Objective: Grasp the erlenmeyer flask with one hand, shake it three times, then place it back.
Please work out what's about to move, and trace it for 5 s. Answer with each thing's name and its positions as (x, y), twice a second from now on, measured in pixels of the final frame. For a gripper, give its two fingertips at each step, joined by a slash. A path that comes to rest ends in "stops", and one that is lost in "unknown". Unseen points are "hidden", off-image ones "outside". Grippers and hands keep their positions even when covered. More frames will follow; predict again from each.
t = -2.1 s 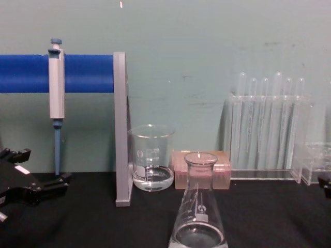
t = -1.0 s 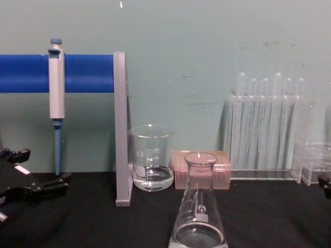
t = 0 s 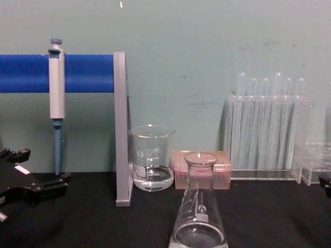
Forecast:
glass erlenmeyer flask: (199, 212) (199, 212) (199, 212) (199, 212) (199, 212) (199, 212) (199, 212) (199, 212) (199, 212) (201, 208) (203, 202)
robot's right gripper: (324, 178)/outside (326, 181)/outside (296, 190)/(325, 169) (242, 193)/(271, 169) (209, 191)/(238, 167) (186, 190)/(218, 166) (174, 186)/(206, 162) (169, 183)/(200, 161) (169, 184)/(201, 161) (173, 181)/(196, 164) (178, 177)/(192, 167)

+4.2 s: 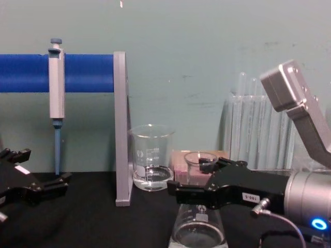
glass erlenmeyer flask: (199, 212) (202, 206) (204, 200) (211, 188) (233, 152) (246, 135) (253, 131) (257, 131) (245, 138) (214, 155) (193, 171)
robot's right gripper: (170, 184)/(200, 162) (176, 178)/(193, 166) (177, 176)/(192, 166) (189, 152)/(204, 143) (212, 110)/(227, 102) (230, 91)/(246, 84) (237, 91)/(253, 84) (237, 94)/(254, 87) (225, 101)/(241, 94) (190, 115)/(206, 106) (155, 131)/(171, 118)

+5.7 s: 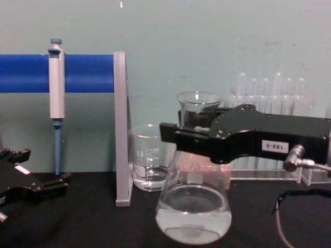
glass erlenmeyer flask: (195, 170) (230, 147) (255, 138) (267, 139) (239, 156) (210, 173) (192, 189) (197, 185) (224, 165) (255, 153) (276, 143)
robot's right gripper: (166, 127)/(182, 115) (206, 109)/(221, 101) (235, 103)/(250, 96) (247, 105)/(263, 98) (231, 109)/(246, 101) (183, 130)/(198, 119) (155, 149)/(171, 134) (157, 148)/(173, 133) (204, 121)/(219, 111) (242, 110)/(257, 102) (259, 107)/(275, 100)

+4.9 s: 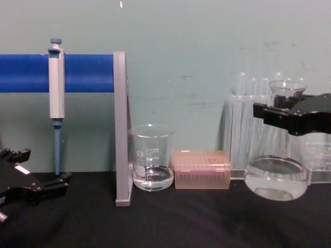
glass erlenmeyer flask: (279, 143) (262, 144) (244, 146) (226, 158) (215, 178) (209, 197) (206, 212) (206, 219) (207, 223) (207, 225) (207, 227)
robot's right gripper: (258, 107)/(273, 100) (257, 106)/(272, 98) (230, 104)/(245, 96) (198, 116)/(213, 107) (189, 141)/(204, 131) (184, 158)/(198, 148) (181, 175)/(196, 164) (181, 180)/(195, 169) (181, 186)/(195, 175) (181, 191)/(195, 180) (181, 194)/(195, 183)

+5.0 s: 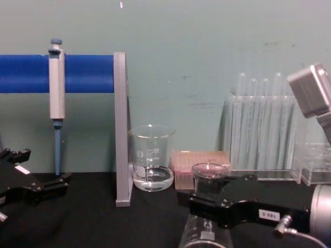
robot's right gripper: (181, 194)/(195, 183) (181, 197)/(196, 184) (174, 203)/(203, 179) (173, 203)/(204, 178) (194, 210)/(222, 182) (229, 211)/(254, 182) (261, 189)/(289, 167) (280, 164)/(320, 152) (279, 182)/(321, 171) (279, 185)/(320, 174) (278, 185)/(320, 174)

